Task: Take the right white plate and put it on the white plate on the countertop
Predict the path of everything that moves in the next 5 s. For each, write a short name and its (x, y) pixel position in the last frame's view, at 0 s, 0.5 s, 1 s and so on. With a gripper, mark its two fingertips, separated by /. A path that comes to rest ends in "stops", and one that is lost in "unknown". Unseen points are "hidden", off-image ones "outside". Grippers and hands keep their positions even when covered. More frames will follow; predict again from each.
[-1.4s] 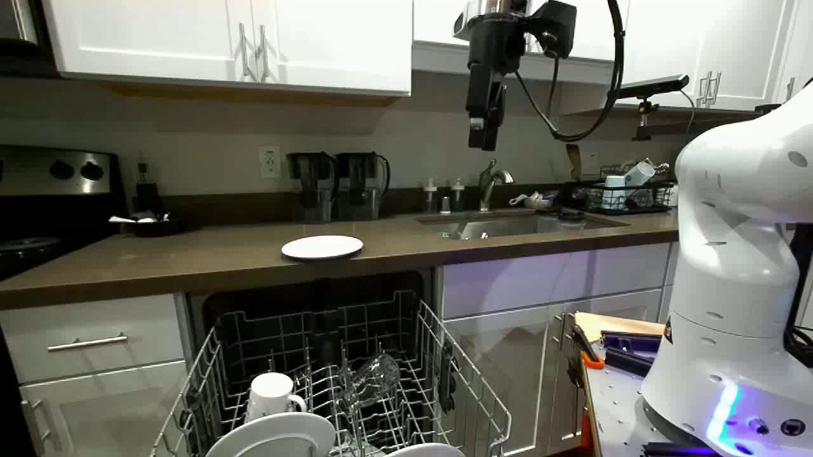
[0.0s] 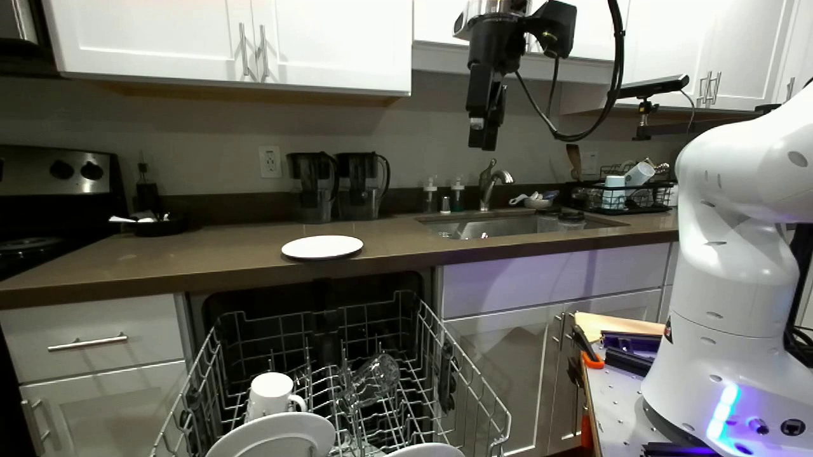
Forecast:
gripper: (488, 151)/(476, 149) (474, 164)/(462, 165) (441, 222)/(437, 239) (413, 291)/(416, 324) (392, 341)/(398, 376) (400, 374)/(409, 413) (399, 378)/(406, 418) (405, 415)/outside (401, 445)/outside outside (395, 455)/outside

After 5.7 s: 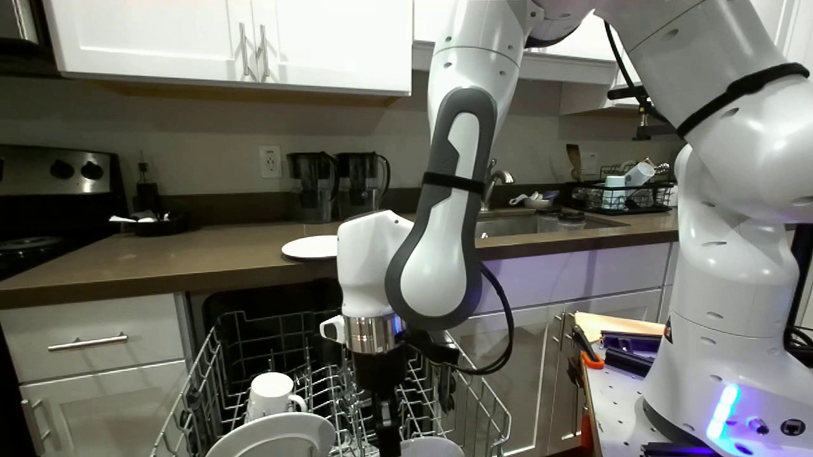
white plate: (413, 456) (423, 456) (430, 452) (426, 438) (407, 410) (377, 363) (350, 309) (333, 265) (324, 243) stops
gripper: (388, 450)/outside (402, 454)/outside (423, 435)/(423, 438) (416, 419)/(417, 422) (401, 397)/(402, 400) (376, 348)/(376, 351) (353, 300)/(353, 304) (333, 260)/(333, 263) (319, 238)/(318, 241) (312, 233)/(311, 236) (314, 233)/(313, 236)

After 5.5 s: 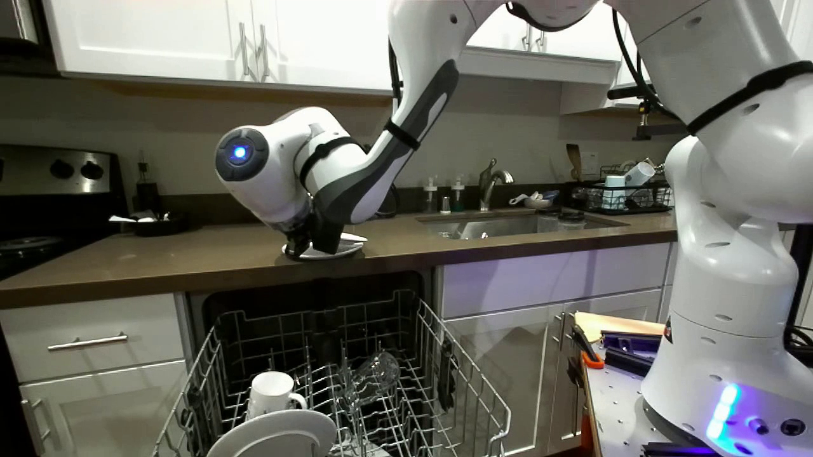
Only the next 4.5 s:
gripper: (312, 235)/(312, 238) (304, 237)/(303, 240) (306, 237)/(305, 239) (310, 233)/(304, 246) (313, 223)/(301, 250) (314, 222)/(300, 250) (314, 222)/(296, 251) (312, 224)/(294, 252) (312, 220)/(293, 248) (312, 235)/(293, 262)

